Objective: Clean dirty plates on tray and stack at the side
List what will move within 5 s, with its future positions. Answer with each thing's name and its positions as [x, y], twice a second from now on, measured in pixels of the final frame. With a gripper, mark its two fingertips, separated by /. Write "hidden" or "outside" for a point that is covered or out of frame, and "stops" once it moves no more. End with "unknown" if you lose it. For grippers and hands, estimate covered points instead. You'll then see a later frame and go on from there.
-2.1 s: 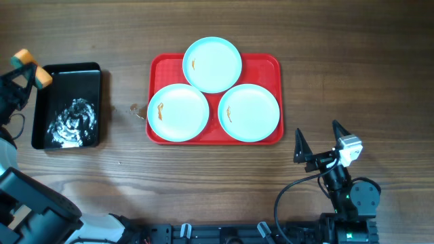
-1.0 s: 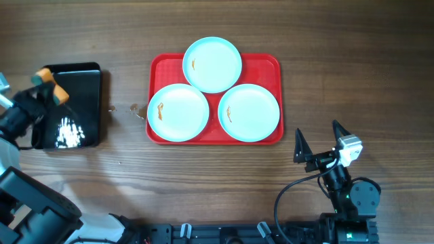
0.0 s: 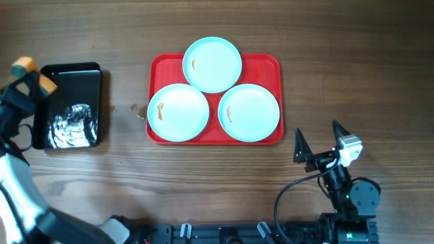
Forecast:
orange and green sponge: [34, 76] [43, 78] [44, 78] [39, 75] [32, 70] [21, 61] [53, 89] [115, 86] [168, 87] [182, 104] [187, 110]
robot's left gripper: [36, 75]/[36, 75] [60, 101]/[60, 101] [43, 70]/[43, 70] [39, 77]/[39, 77] [61, 105]/[61, 105] [17, 52]/[17, 52] [55, 89]/[55, 89] [64, 48]/[64, 48] [177, 88]/[177, 88] [196, 110]/[196, 110] [180, 112]/[208, 106]

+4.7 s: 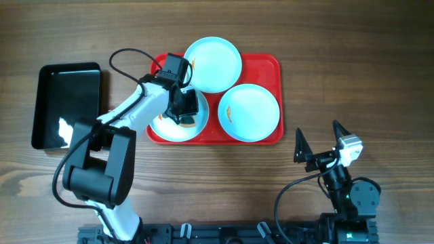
robot's left gripper: [187, 111]/[196, 109] [176, 116]/[205, 109] [166, 104]/[196, 94] [165, 102]/[194, 90] [168, 112]/[196, 101] [168, 110]/[196, 98] [167, 108]/[195, 96] [166, 108]/[194, 96] [162, 110]/[189, 95] stops
robot's right gripper: [298, 129]/[333, 121] [298, 129]/[333, 121] [298, 129]/[333, 121] [294, 139]/[298, 129] [275, 123]/[277, 112] [248, 75]/[273, 71] [219, 88]/[234, 89] [209, 95]/[219, 95] [203, 101]/[216, 101] [200, 105]/[213, 105] [199, 107]/[211, 106]

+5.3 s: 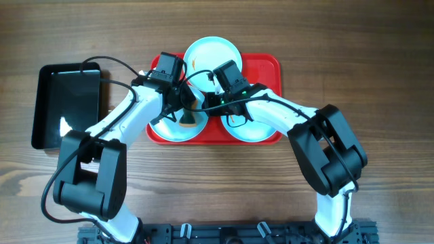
orange and green sponge: [189, 112] [189, 112] [190, 111] [190, 111] [190, 110] [190, 110] [187, 110] [175, 112] [163, 114] [153, 116] [167, 110]
robot's left gripper: [160, 112]/[186, 97] [164, 111]/[188, 97] [180, 111]/[199, 105] [182, 111]/[197, 108] [186, 109]/[196, 108] [186, 110]/[194, 109] [185, 108]/[185, 108] [170, 113]/[170, 113] [151, 113]/[151, 113] [145, 101]/[145, 101] [169, 107]/[169, 107]

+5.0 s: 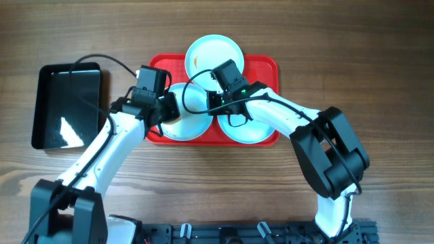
orange and green sponge: [167, 110] [168, 122] [158, 114] [144, 119] [143, 120] [145, 120] [145, 120] [145, 120] [146, 120] [150, 118] [142, 116]
light blue plate: [184, 112] [184, 112] [182, 113] [188, 102] [205, 71] [210, 69] [203, 66] [203, 67] [232, 74] [307, 61] [311, 79]
robot's left gripper: [169, 107]/[169, 107] [166, 121]/[166, 121] [149, 112]/[149, 112] [135, 113]/[135, 113] [137, 119]/[137, 119] [143, 116]/[143, 116] [144, 116]/[144, 116] [144, 116]/[145, 116] [145, 116]/[145, 116] [149, 111]/[149, 111] [150, 107]/[150, 107]
robot's right gripper: [212, 105]/[212, 105] [212, 106]/[212, 106] [210, 106]/[211, 106] [212, 92]/[213, 92] [238, 57]/[238, 57] [231, 54]/[232, 54] [223, 55]/[224, 54] [223, 60]/[223, 60] [259, 65]/[259, 65] [343, 76]/[343, 76] [312, 70]/[334, 89]

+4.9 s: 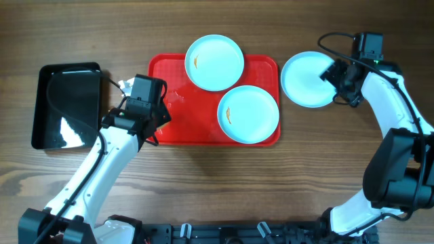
orange and green sponge: [155, 118] [90, 110] [76, 123] [76, 123] [62, 103] [66, 99] [75, 99] [79, 101] [106, 96] [157, 106] [169, 91]
light blue plate: [214, 62] [214, 62] [214, 62] [214, 62] [214, 62] [214, 62] [212, 66] [192, 88] [186, 94] stops
robot's left gripper: [153, 111]/[153, 111] [84, 100]/[84, 100] [67, 120]/[67, 120] [68, 122]/[69, 122] [49, 94]/[49, 94] [64, 100]/[64, 100] [73, 99]/[73, 99] [77, 100]/[77, 100] [94, 96]/[94, 96] [167, 104]/[167, 104] [169, 87]/[169, 87]
robot's right gripper: [323, 75]/[345, 94] [255, 71]/[281, 78] [224, 80]/[254, 80] [217, 85]/[247, 79] [207, 76]/[237, 69] [187, 85]/[209, 75] [184, 98]/[203, 87] [160, 128]/[177, 116] [188, 88]/[215, 82] [207, 78]/[238, 78] [210, 76]/[241, 77]

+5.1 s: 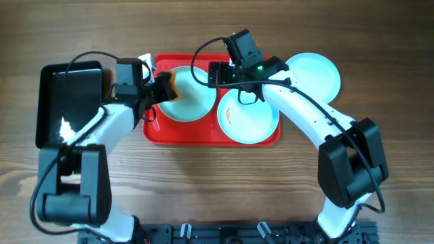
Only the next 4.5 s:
orange and green sponge: [170, 86] [170, 89] [171, 90] [172, 88] [177, 90] [171, 89] [158, 81] [166, 80] [159, 90] [140, 86]
robot's left gripper: [170, 85]/[170, 85] [171, 88]/[171, 88] [171, 89]/[171, 89] [171, 89]/[171, 89] [181, 86]/[181, 86] [168, 87]/[168, 87] [157, 69]/[157, 69] [171, 76]/[171, 76] [158, 86]/[158, 86] [122, 79]/[122, 79]
robot's right gripper: [210, 75]/[240, 75] [202, 75]/[230, 70] [201, 81]/[221, 77] [211, 82]/[212, 82] [211, 82]/[211, 82] stops

